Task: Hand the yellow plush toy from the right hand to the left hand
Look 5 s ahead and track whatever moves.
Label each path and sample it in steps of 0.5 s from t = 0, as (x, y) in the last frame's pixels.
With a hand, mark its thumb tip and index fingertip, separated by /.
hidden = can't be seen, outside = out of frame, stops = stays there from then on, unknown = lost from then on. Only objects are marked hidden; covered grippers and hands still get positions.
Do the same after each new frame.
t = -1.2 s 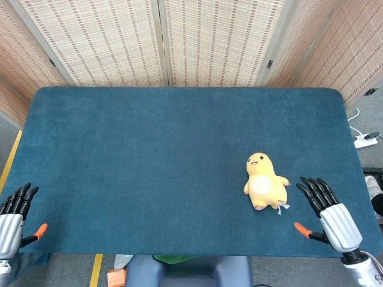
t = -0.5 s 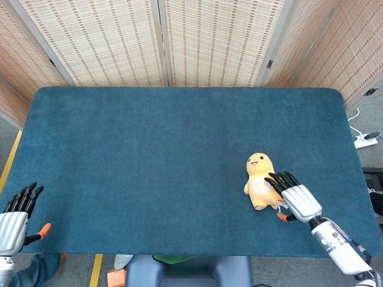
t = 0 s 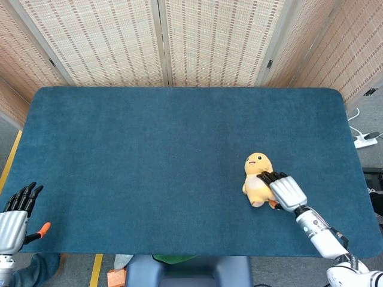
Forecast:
yellow plush toy: (260, 181) (195, 194) (160, 202) (164, 203) (164, 203) (164, 203) (159, 202) (124, 200) (94, 204) (105, 207) (112, 208)
left robot hand: (49, 223)/(43, 186) (50, 224)/(44, 187) (48, 225)/(42, 188) (54, 225)/(49, 187) (105, 230)/(114, 193) (161, 229)/(179, 198) (173, 216)/(183, 198) (143, 208)/(148, 193) (112, 204)/(114, 189) (121, 206)/(124, 173) (122, 209)/(126, 172)
right robot hand: (270, 202)/(257, 176) (209, 211)/(193, 190) (173, 215)/(154, 196) (197, 221)/(171, 193) (261, 225)/(251, 186) (291, 228)/(291, 185) (296, 231)/(299, 186) (291, 232)/(290, 188) (288, 231)/(287, 187) (284, 231)/(282, 188) (285, 234)/(282, 191)

